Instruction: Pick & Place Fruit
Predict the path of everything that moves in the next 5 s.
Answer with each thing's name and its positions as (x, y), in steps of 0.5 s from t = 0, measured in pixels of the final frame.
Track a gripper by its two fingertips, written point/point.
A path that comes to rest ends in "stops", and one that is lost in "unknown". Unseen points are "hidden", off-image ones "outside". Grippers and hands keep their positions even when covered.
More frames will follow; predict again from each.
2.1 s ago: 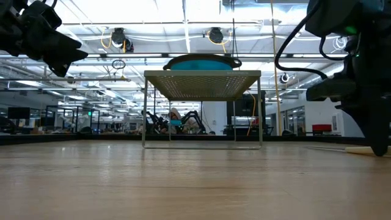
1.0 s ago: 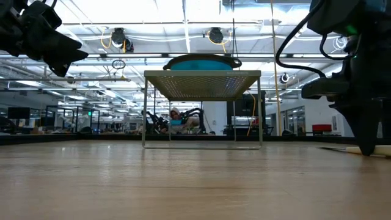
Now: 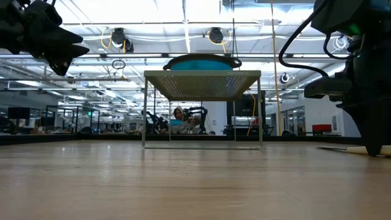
knife with cream handle: (362, 150) (349, 124) (330, 97) (307, 67) (294, 40) (285, 22) (277, 4) (282, 2) stops
robot's left gripper: (88, 51)/(82, 40) (89, 46)/(83, 34) (91, 37)/(86, 24) (106, 27)/(103, 12) (131, 11)/outside outside outside outside outside outside outside
robot's right gripper: (379, 159)/(390, 160) (364, 133)/(373, 135) (322, 100)/(329, 103) (305, 72)/(310, 76) (289, 38)/(292, 43) (282, 24)/(284, 29) (278, 8)/(279, 15) (279, 0)/(280, 8) (280, 1)/(280, 8) outside/(278, 1) outside/(274, 0)

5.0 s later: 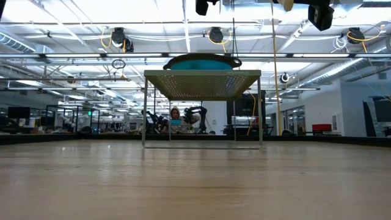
knife with cream handle: (283, 0) (284, 0) hidden hidden hidden hidden hidden hidden (235, 0) (217, 8) (204, 19)
robot's left gripper: outside outside outside outside outside outside outside outside outside (226, 6)/(229, 2) (214, 20)/(215, 17)
robot's right gripper: outside/(274, 0) outside outside outside outside outside outside outside outside/(274, 7) (277, 4)/(276, 19) outside/(283, 9)

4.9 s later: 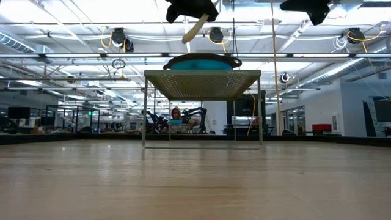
knife with cream handle: (205, 18) (202, 24) (198, 31) (201, 43) (201, 52) (199, 59) (199, 64) (200, 67) (200, 69) hidden hidden
robot's left gripper: (215, 18)/(217, 15) (212, 25)/(213, 23) (206, 35)/(207, 33) (201, 52)/(201, 51) (197, 64)/(196, 64) (194, 69)/(194, 69) (192, 73)/(192, 73) (192, 77)/(191, 77) (192, 80)/(191, 80) stops
robot's right gripper: outside/(281, 9) outside/(295, 13) (318, 10)/(305, 23) (309, 20)/(299, 32) stops

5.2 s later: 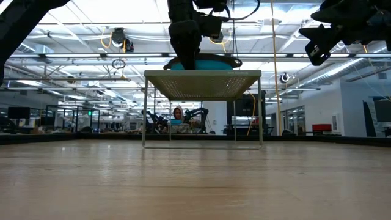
robot's left gripper: (192, 81)/(192, 80) (192, 77)/(192, 75) (192, 76)/(192, 75) (186, 77)/(186, 76) (185, 77)/(184, 75) (184, 77)/(184, 75) (182, 77)/(182, 75) (180, 71)/(180, 69) (177, 43)/(178, 40) (177, 11)/(177, 10) (182, 1)/(182, 1)

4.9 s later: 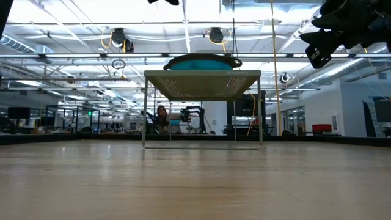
robot's left gripper: (177, 5)/(177, 5) (188, 4)/(188, 4) outside outside (109, 3)/(109, 3) (86, 15)/(86, 15) (79, 28)/(79, 28) (79, 35)/(79, 35) (80, 44)/(79, 44) stops
robot's right gripper: (310, 27)/(301, 39) (310, 26)/(300, 38) (310, 28)/(301, 40) (310, 28)/(301, 40) (310, 27)/(301, 39) (310, 26)/(300, 38) (310, 26)/(300, 38) (310, 26)/(300, 38) (310, 26)/(300, 38) (303, 40)/(295, 49) (306, 45)/(297, 54)

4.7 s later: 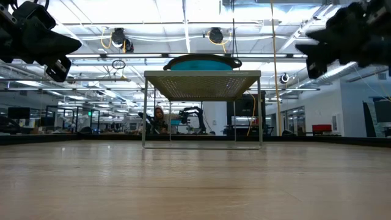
robot's right gripper: (305, 46)/(296, 56) (304, 50)/(296, 60) (312, 52)/(304, 62) (321, 53)/(311, 61) (324, 62)/(314, 69) stops

